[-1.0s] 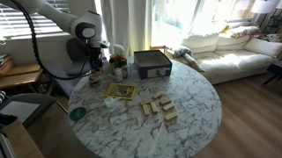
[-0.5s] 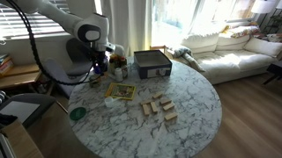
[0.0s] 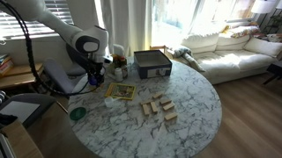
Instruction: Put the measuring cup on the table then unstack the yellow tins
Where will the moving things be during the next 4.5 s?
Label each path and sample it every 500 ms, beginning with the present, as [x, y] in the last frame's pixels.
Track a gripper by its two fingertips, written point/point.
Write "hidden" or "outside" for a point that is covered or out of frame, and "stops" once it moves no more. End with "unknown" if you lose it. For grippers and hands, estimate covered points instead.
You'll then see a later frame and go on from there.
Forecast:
jar with blue lid: [96, 85] [95, 89] [95, 91] stops
gripper: [98, 87]/[90, 80] [96, 91]/[88, 85] [97, 93]/[89, 87] [98, 93]/[89, 87] [97, 94]/[89, 87] [96, 93]/[88, 87] [96, 93]/[88, 87] [95, 93]/[87, 86] [96, 86]/[87, 80] [97, 77]/[87, 71]

